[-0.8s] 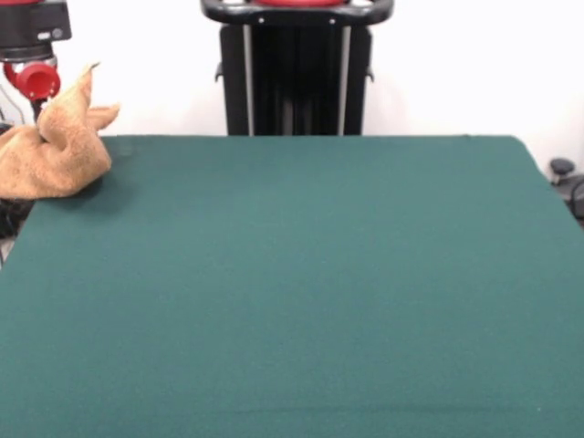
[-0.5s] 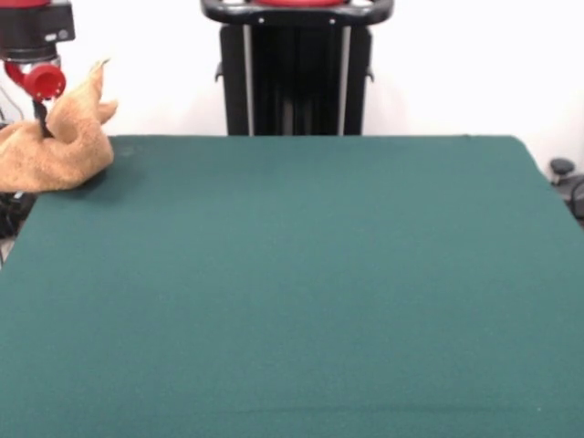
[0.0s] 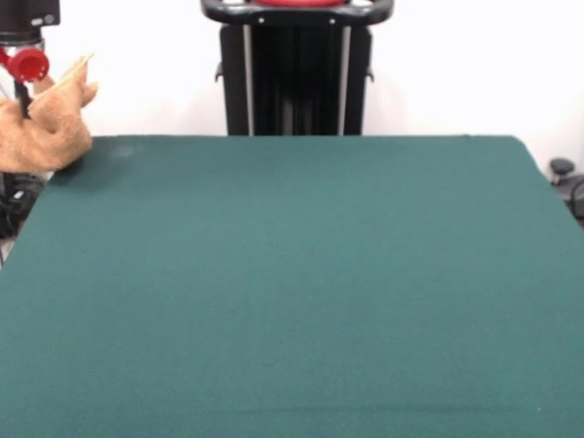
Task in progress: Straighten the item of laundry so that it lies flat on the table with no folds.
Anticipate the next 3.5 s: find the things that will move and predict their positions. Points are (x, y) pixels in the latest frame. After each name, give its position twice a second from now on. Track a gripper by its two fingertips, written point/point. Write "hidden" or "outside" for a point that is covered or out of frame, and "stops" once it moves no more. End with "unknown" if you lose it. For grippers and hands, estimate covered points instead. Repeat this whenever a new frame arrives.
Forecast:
orange towel: (30, 127) (13, 125) (6, 131) (5, 139) (27, 159) (62, 170) (88, 175) (130, 180)
gripper: (32, 122)/(32, 122) (10, 114)/(9, 114) outside outside (12, 138)/(12, 137) (59, 154)/(59, 154) (79, 154)/(79, 154) (123, 164)/(123, 164)

